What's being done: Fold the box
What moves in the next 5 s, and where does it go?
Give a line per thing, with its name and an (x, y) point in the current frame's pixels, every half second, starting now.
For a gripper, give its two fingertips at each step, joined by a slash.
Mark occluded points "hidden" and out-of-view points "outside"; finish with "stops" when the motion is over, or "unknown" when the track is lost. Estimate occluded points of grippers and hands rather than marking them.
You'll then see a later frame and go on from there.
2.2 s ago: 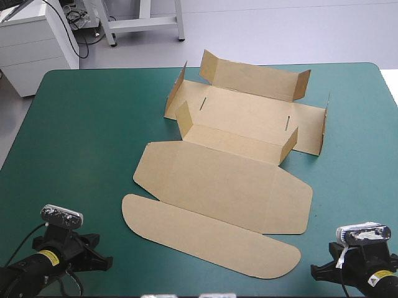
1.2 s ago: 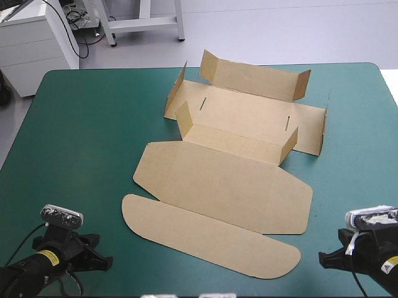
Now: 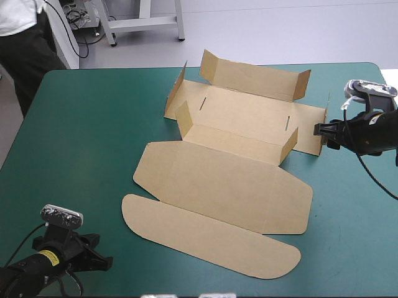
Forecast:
brown cardboard box: (229, 168) (229, 168) (229, 168) (229, 168) (229, 168) (227, 172) (224, 175) (212, 183) (201, 195) (197, 199) (195, 195)
right gripper: (328, 147)/(331, 123) (298, 140)/(321, 148) (289, 136)/(310, 144) (288, 138)/(302, 143) (291, 145)/(296, 144) (278, 137)/(282, 136) (265, 129)/(269, 128) (241, 128)/(243, 126) (212, 134)/(214, 132) (200, 136)/(201, 134) (198, 135)/(199, 132)

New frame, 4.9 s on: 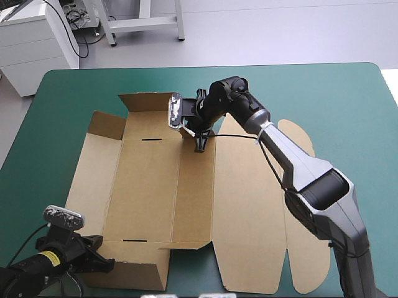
left gripper: (99, 238)/(102, 241) (99, 238)/(102, 241) (99, 238)/(102, 241) (99, 238)/(102, 241) (93, 227)/(96, 230) (98, 191)/(100, 195) (113, 172)/(111, 191) (123, 170)/(118, 196) (104, 153)/(100, 176) (71, 154)/(72, 169) (68, 166)/(73, 178)
right gripper: (198, 135)/(199, 132) (198, 138)/(199, 130) (259, 101)/(262, 87) (338, 120)/(341, 109) (360, 157)/(362, 147) (353, 158)/(355, 148) (350, 156)/(352, 146) stops

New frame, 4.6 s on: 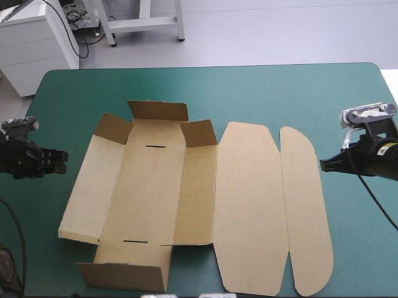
brown cardboard box: (197, 198) (197, 198) (197, 198) (197, 198) (197, 198) (197, 198) (198, 198) (197, 197) (200, 189) (207, 190) (224, 197)
left gripper: (62, 158)/(65, 171) (71, 170)/(76, 181) (79, 175)/(87, 184) (80, 176)/(88, 185) (82, 187)/(90, 195) (90, 200)/(98, 204) (95, 203)/(99, 206) (95, 200)/(98, 202) (102, 173)/(104, 174) (134, 149)/(137, 151) (174, 146)/(177, 148)

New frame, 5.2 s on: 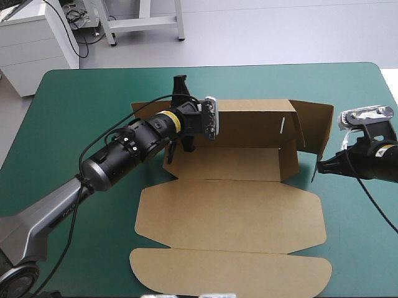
left gripper: (189, 147)/(192, 150) (193, 153)/(194, 157) (202, 154)/(203, 158) stops
right gripper: (347, 158)/(349, 148) (347, 158)/(349, 148) (347, 156)/(349, 148) (337, 134)/(338, 127) (327, 111)/(328, 106) (316, 96)/(316, 93) (313, 101)/(313, 98) (313, 103)/(313, 100) (309, 113)/(308, 110) (308, 126)/(307, 123) (308, 143)/(308, 140)

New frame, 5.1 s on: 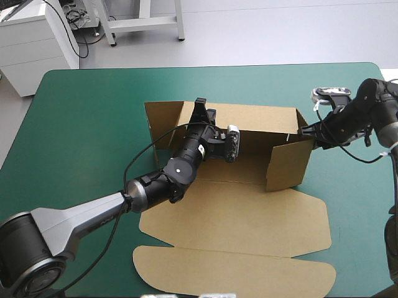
brown cardboard box: (234, 201) (233, 202) (233, 202) (233, 202) (232, 200) (230, 200) (224, 198) (220, 196) (226, 196) (227, 196) (230, 196)
left gripper: (203, 155)/(204, 158) (203, 155)/(204, 158) (203, 155)/(204, 158) (203, 154)/(204, 158) (202, 154)/(203, 158) (201, 153)/(202, 157) (198, 151)/(198, 155) (198, 152)/(198, 155) (200, 153)/(201, 157) (206, 134)/(207, 161) (224, 117)/(225, 161)
right gripper: (308, 147)/(308, 143) (298, 150)/(298, 146) (298, 150)/(297, 147) (298, 155)/(297, 152) (291, 156)/(290, 153) (277, 153)/(277, 150) (270, 142)/(269, 138) (264, 135)/(264, 131) (264, 131)/(269, 129) (265, 131)/(269, 128) (268, 130)/(272, 128)

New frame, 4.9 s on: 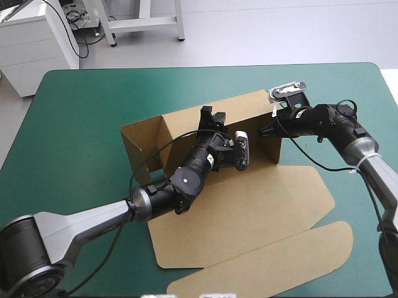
brown cardboard box: (230, 196) (231, 196) (237, 202) (244, 208) (243, 200) (241, 189) (241, 188) (247, 167) (254, 141) (262, 133) (264, 144)
left gripper: (218, 115)/(218, 166) (240, 122)/(244, 148) (163, 112)/(171, 132) (83, 102)/(95, 116) (69, 111)/(81, 124) (74, 125)/(84, 139) (74, 128)/(85, 142) (75, 128)/(86, 142) (76, 126)/(87, 140) (87, 122)/(93, 138) (108, 120)/(111, 140)
right gripper: (267, 130)/(272, 128) (270, 130)/(274, 128) (278, 135)/(282, 132) (286, 139)/(290, 137) (285, 121)/(291, 121) (282, 98)/(290, 100) (268, 115)/(278, 114) (282, 107)/(291, 106) (304, 92)/(311, 91) (322, 88)/(326, 87) (324, 96)/(329, 95)

